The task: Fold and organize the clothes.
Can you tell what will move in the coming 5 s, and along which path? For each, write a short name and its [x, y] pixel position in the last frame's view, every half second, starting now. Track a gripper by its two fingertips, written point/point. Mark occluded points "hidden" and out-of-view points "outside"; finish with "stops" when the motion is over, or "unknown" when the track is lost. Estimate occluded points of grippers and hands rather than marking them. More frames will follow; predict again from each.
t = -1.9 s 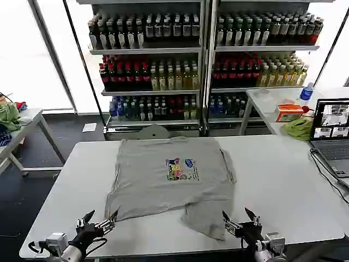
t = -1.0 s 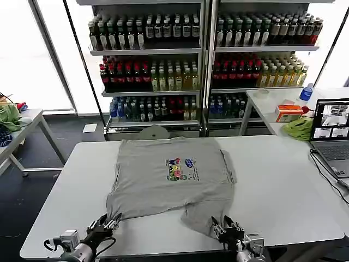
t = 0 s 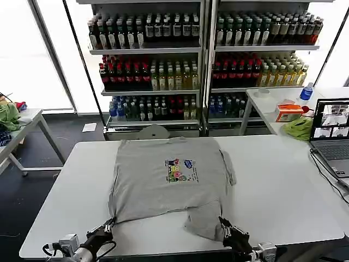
gray printed shirt: [172, 182] [172, 187] [172, 182] [171, 170] [170, 168] [171, 168] [171, 168] [171, 168] [171, 168] [171, 171] [174, 180]
robot's left gripper: [114, 216]/[115, 216] [109, 217]/[110, 217] [110, 197]/[111, 197] [113, 179]/[114, 179] [110, 170]/[126, 170] [102, 171]/[119, 170] [102, 180]/[118, 179] [113, 185]/[113, 185] [114, 189]/[114, 189] [114, 194]/[115, 194] [117, 207]/[117, 207]
robot's right gripper: [220, 221]/[220, 221] [221, 222]/[221, 222] [223, 194]/[223, 194] [220, 173]/[220, 173] [203, 160]/[220, 159] [205, 159]/[222, 158] [217, 174]/[234, 173] [224, 183]/[224, 183] [223, 186]/[223, 186] [227, 190]/[227, 190] [233, 204]/[233, 204]

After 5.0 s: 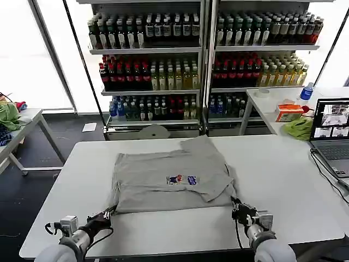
gray printed shirt: [174, 180] [175, 194] [174, 199] [172, 204] stops
robot's left gripper: [117, 207]/[117, 207] [107, 220]/[107, 220] [89, 227]/[110, 229] [79, 215]/[101, 218] [86, 187]/[105, 190] [97, 174]/[113, 177] [101, 171]/[116, 173] [104, 171]/[118, 173] [117, 173]/[117, 173] [117, 173]/[117, 173] [114, 168]/[114, 168]
robot's right gripper: [233, 204]/[233, 204] [234, 221]/[234, 221] [225, 225]/[245, 220] [224, 203]/[244, 198] [212, 168]/[228, 163] [202, 153]/[215, 149] [203, 155]/[203, 155] [198, 157]/[198, 157] [198, 158]/[198, 158] [197, 157]/[197, 157] [198, 154]/[198, 154]

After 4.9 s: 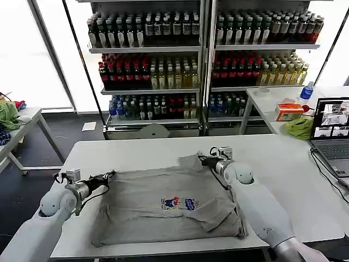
gray printed shirt: [171, 204] [171, 206] [170, 209] [170, 211] [171, 213] [173, 216] [173, 216] [174, 216] [174, 216] [159, 215] [127, 212]
robot's left gripper: [115, 170]/[115, 170] [110, 164]/[110, 164] [110, 167]/[111, 167] [110, 186]/[111, 186] [102, 209]/[122, 212] [90, 205]/[110, 207] [89, 215]/[110, 212] [106, 216]/[107, 215] [112, 216]/[113, 216] [102, 203]/[102, 203] [48, 198]/[48, 198]
robot's right gripper: [198, 154]/[198, 154] [203, 152]/[203, 152] [211, 163]/[211, 163] [220, 186]/[220, 186] [216, 200]/[233, 197] [224, 181]/[242, 174] [233, 176]/[250, 170] [236, 174]/[253, 168] [237, 171]/[255, 165] [237, 170]/[254, 164] [236, 168]/[253, 163]

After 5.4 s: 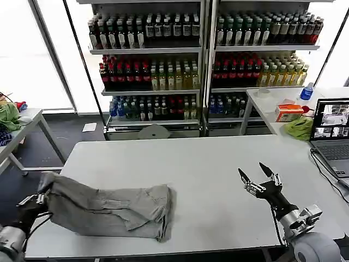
gray printed shirt: [109, 210] [128, 211] [136, 213] [136, 213] [136, 213] [137, 213] [132, 213] [104, 212] [75, 211] [92, 208] [120, 203]
robot's left gripper: [53, 181]/[53, 181] [121, 183]/[121, 183] [148, 196]/[164, 196] [149, 193]/[166, 194] [103, 187]/[120, 185] [99, 201]/[116, 198] [119, 203]/[120, 203] [118, 202]/[119, 202] [63, 201]/[64, 200] [37, 175]/[38, 175] [125, 182]/[126, 182]
robot's right gripper: [238, 169]/[256, 164] [243, 174]/[261, 170] [241, 178]/[259, 173] [238, 177]/[256, 173] [235, 179]/[253, 174] [236, 178]/[253, 173] [236, 178]/[254, 173] [236, 177]/[254, 172] [235, 174]/[252, 170] [234, 174]/[251, 169] [237, 180]/[255, 177]

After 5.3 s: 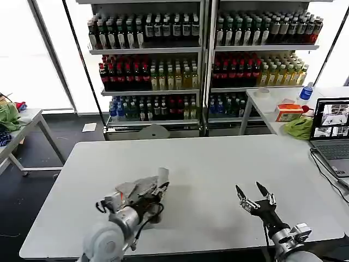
gray printed shirt: [137, 201] [150, 204] [154, 206] [148, 207] [157, 206] [176, 201] [181, 199] stops
robot's left gripper: [157, 183]/[172, 181] [178, 171]/[192, 170] [138, 159]/[153, 158] [123, 163]/[138, 161] [114, 162]/[130, 160] [112, 163]/[127, 161] [108, 163]/[123, 161] [106, 167]/[121, 164] [107, 169]/[122, 165] [101, 170]/[117, 166] [87, 173]/[107, 171]
robot's right gripper: [234, 185]/[252, 182] [212, 190]/[228, 187] [179, 196]/[192, 195] [170, 199]/[170, 199] [176, 197]/[176, 197] [195, 191]/[208, 192] [208, 177]/[223, 175] [181, 185]/[197, 176] [178, 191]/[193, 181] [187, 175]/[204, 166] [217, 170]/[236, 164]

